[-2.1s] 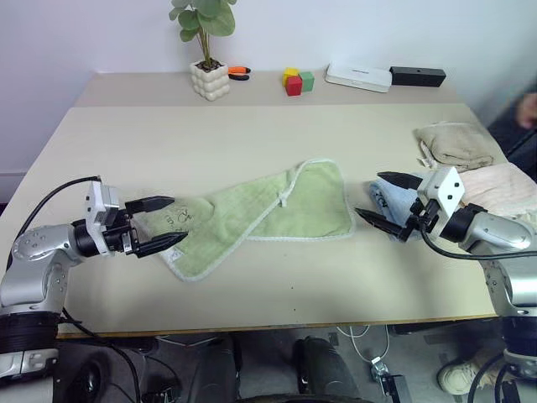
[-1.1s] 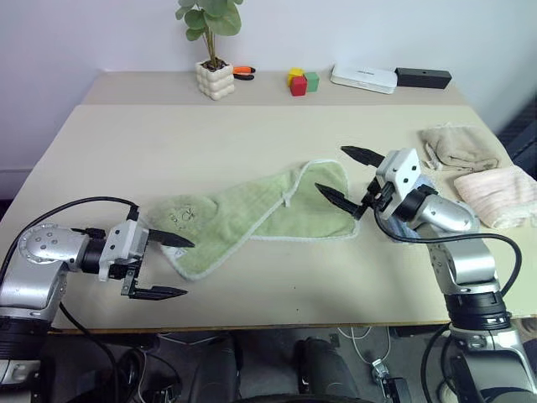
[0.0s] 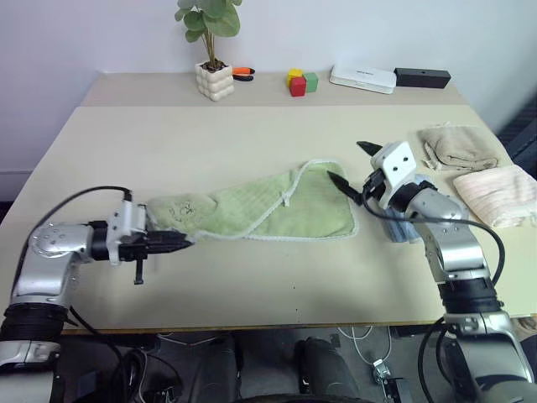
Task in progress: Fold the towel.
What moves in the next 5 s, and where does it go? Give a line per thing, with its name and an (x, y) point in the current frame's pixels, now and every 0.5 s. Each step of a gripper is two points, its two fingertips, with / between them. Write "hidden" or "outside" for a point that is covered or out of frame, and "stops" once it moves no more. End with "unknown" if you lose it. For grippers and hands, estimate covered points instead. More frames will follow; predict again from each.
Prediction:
green towel: (260, 208) (255, 208) (253, 209) (251, 210) (252, 209) (249, 219) (251, 222) (252, 222) (252, 221) (251, 204) (241, 146)
left gripper: (188, 236)/(193, 243) (169, 231)/(172, 235) (162, 240)/(164, 243) (163, 242)/(166, 245) (164, 240)/(167, 243) (163, 232)/(166, 236) (167, 230)/(170, 234) (169, 232)/(172, 235) (168, 227)/(171, 230) (159, 196)/(161, 200) (125, 109)/(128, 113)
right gripper: (357, 143)/(327, 171) (354, 144)/(327, 163) (331, 155)/(312, 170) (325, 162)/(314, 172) (325, 165)/(322, 168) (335, 201)/(323, 214) (340, 198)/(319, 222) (342, 189)/(323, 207) (337, 189)/(326, 198) (333, 169)/(330, 172) (335, 105)/(332, 108)

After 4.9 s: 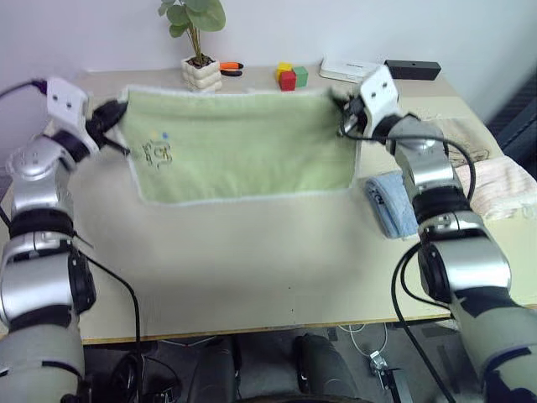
green towel: (242, 145) (237, 151) (242, 180) (246, 204) (246, 204) (246, 205) (245, 194) (239, 197) (237, 218) (239, 211) (237, 207)
left gripper: (126, 102)/(128, 105) (123, 139)/(126, 143) (128, 174)/(131, 178) (133, 202)/(136, 206) (134, 207)/(137, 210) (135, 201)/(138, 204) (132, 184)/(134, 188) (123, 193)/(126, 197) (107, 230)/(111, 234) (118, 193)/(122, 196) (126, 183)/(129, 186)
right gripper: (335, 97)/(332, 100) (335, 137)/(332, 140) (334, 177)/(327, 195) (336, 213)/(327, 242) (338, 229)/(336, 238) (345, 184)/(341, 189) (347, 165)/(344, 170) (349, 193)/(347, 198) (359, 234)/(355, 240) (355, 197)/(351, 202) (344, 182)/(339, 188)

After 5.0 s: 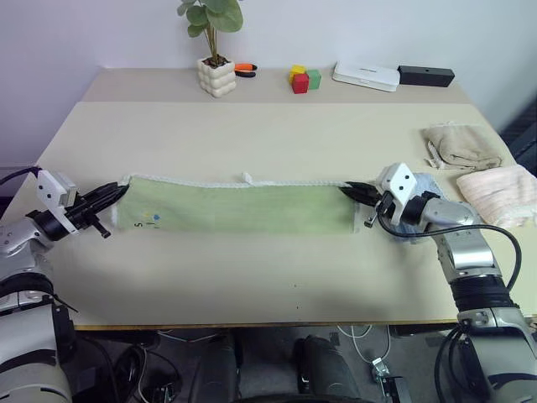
left gripper: (126, 183)/(129, 186) (125, 182)/(139, 192) (125, 180)/(149, 197) (134, 166)/(155, 177) (179, 162)/(181, 164) (146, 183)/(149, 185) (149, 173)/(174, 178) (164, 173)/(182, 189) (172, 177)/(185, 201) (175, 179)/(185, 208) (173, 178)/(185, 207)
right gripper: (344, 182)/(339, 188) (344, 180)/(332, 197) (344, 178)/(326, 206) (334, 173)/(319, 194) (307, 174)/(304, 175) (345, 186)/(341, 187) (369, 165)/(338, 165) (359, 193)/(337, 184) (351, 218)/(335, 203) (343, 230)/(333, 211) (341, 220)/(335, 211)

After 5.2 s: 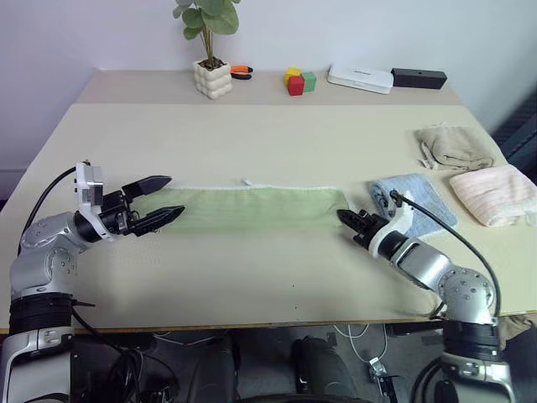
green towel: (237, 210) (246, 211) (232, 211) (218, 210) stops
left gripper: (172, 178)/(185, 207) (171, 177)/(184, 205) (165, 183)/(178, 213) (159, 191)/(172, 221) (160, 190)/(174, 220) (164, 185)/(178, 215) (167, 184)/(181, 214) (168, 185)/(182, 214) (159, 195)/(172, 212) (148, 215)/(157, 217) (138, 236)/(142, 222)
right gripper: (340, 216)/(336, 211) (337, 202)/(334, 198) (289, 204)/(286, 201) (241, 211)/(238, 209) (233, 220)/(227, 225) (246, 197)/(227, 215) (247, 196)/(243, 201) (247, 202)/(242, 208) (258, 182)/(247, 207) (276, 171)/(263, 212) (289, 176)/(279, 220)

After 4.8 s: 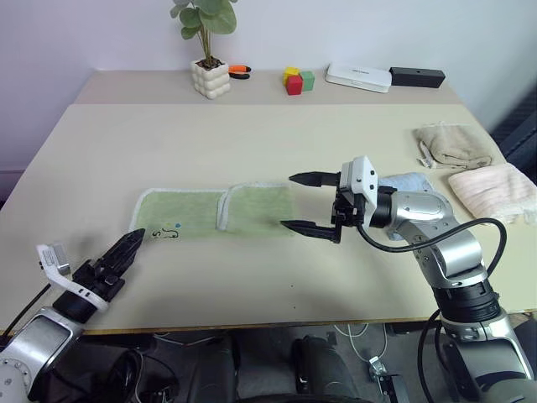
green towel: (216, 212) (217, 212) (217, 209) (237, 205) (259, 200) (264, 207) stops
left gripper: (141, 234)/(145, 228) (133, 238)/(137, 212) (147, 218)/(149, 210) (200, 190)/(203, 187) (278, 203)/(281, 204) (290, 221)/(300, 231) (279, 186)/(294, 199) (242, 152)/(244, 153) (242, 161)/(251, 162) (231, 171)/(249, 171) (217, 177)/(240, 176)
right gripper: (289, 178)/(280, 222) (289, 173)/(278, 216) (291, 173)/(277, 215) (344, 179)/(328, 215) (358, 179)/(340, 213) (362, 177)/(343, 211) (353, 151)/(329, 179) (293, 149)/(290, 151) (296, 161)/(286, 165) (310, 173)/(292, 177) (321, 172)/(298, 180)

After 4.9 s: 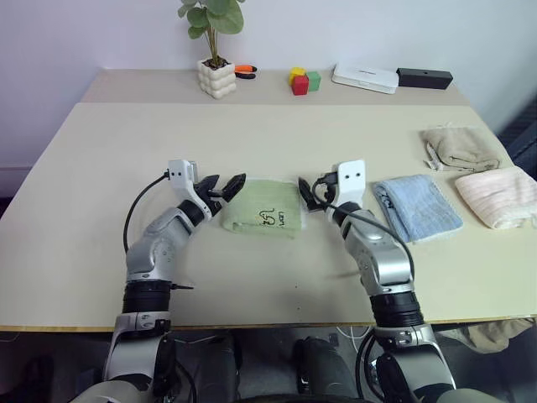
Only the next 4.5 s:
green towel: (263, 207) (261, 207) (264, 207) (268, 206) (267, 199) (120, 161) (104, 174) (97, 181) stops
left gripper: (219, 175)/(246, 174) (209, 185)/(216, 184) (219, 192)/(223, 191) (235, 199)/(238, 197) (241, 197)/(244, 195) (102, 171)/(104, 166) (101, 192)/(102, 185) (111, 194)/(114, 187) (150, 180)/(166, 177) (169, 149)/(196, 158)
right gripper: (324, 175)/(300, 178) (312, 159)/(290, 186) (313, 163)/(292, 196) (317, 171)/(298, 206) (319, 178)/(303, 214) (322, 181)/(307, 216) (322, 179)/(308, 215) (324, 178)/(309, 213) (332, 173)/(316, 206) (343, 166)/(326, 199)

